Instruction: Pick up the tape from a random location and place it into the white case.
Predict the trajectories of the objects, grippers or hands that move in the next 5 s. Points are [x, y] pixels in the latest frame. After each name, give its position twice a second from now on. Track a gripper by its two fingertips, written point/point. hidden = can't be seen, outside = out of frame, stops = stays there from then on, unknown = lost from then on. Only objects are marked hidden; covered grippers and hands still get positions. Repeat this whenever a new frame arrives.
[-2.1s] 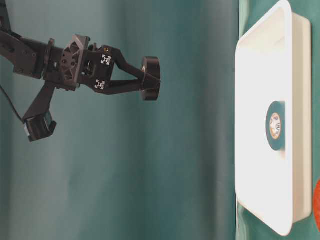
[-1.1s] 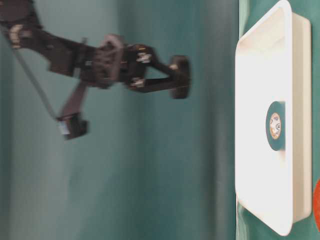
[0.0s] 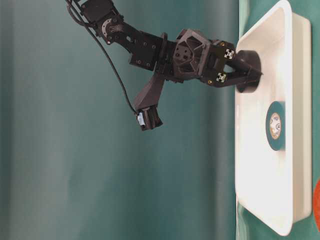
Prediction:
black tape roll: [248, 71] [272, 69] stops
right gripper: [262, 74]/[258, 73] [270, 79]/[261, 74] [197, 72]/[193, 72] [165, 68]/[162, 69] [150, 69]/[148, 71] [149, 79]/[145, 84] [142, 70]/[135, 73] [120, 40]/[122, 26] [137, 21]/[136, 5] [140, 17]/[139, 2] [140, 17]/[139, 2]

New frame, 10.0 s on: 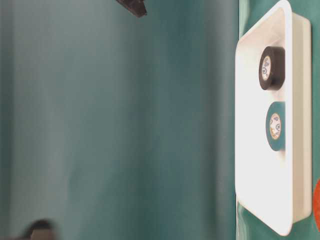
right gripper: [146, 14]/[145, 0] [147, 14]/[144, 8] [148, 13]/[144, 13] [149, 13]/[145, 13] [149, 13]/[145, 13] [150, 12]/[146, 12] stops

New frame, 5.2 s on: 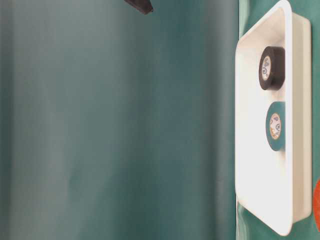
blue tape roll: hidden hidden [102, 190] [111, 185] [128, 181] [169, 180] [210, 178] [242, 177] [260, 177] [275, 176] [278, 176]
left gripper: outside outside [103, 185]/[105, 181] [113, 183]/[114, 180] [129, 181]/[129, 179] [171, 180]/[170, 178] [213, 179]/[211, 177] [241, 178]/[238, 176] [249, 177]/[246, 176] [256, 179]/[252, 176] [233, 179]/[230, 178]

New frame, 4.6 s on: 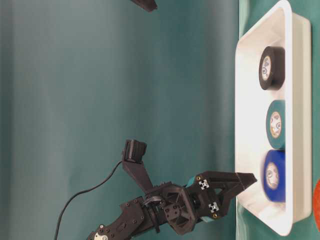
right gripper: [157, 8]/[153, 8] [157, 8]/[153, 8] [157, 8]/[153, 8] [157, 7]/[153, 8] [157, 7]/[153, 8] [158, 6]/[154, 7] [159, 5]/[155, 6] [129, 0]/[126, 0] outside outside outside
left gripper: [257, 179]/[254, 176] [227, 179]/[224, 178] [160, 171]/[157, 168] [136, 170]/[133, 166] [138, 166]/[133, 161] [133, 167]/[129, 159] [125, 173]/[123, 163] [110, 177]/[107, 173] [58, 215]/[53, 212] outside outside

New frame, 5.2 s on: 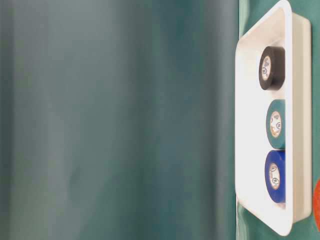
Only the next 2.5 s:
right gripper: outside outside outside [121, 6]/[116, 7] [119, 9]/[114, 10] [116, 14]/[110, 16]

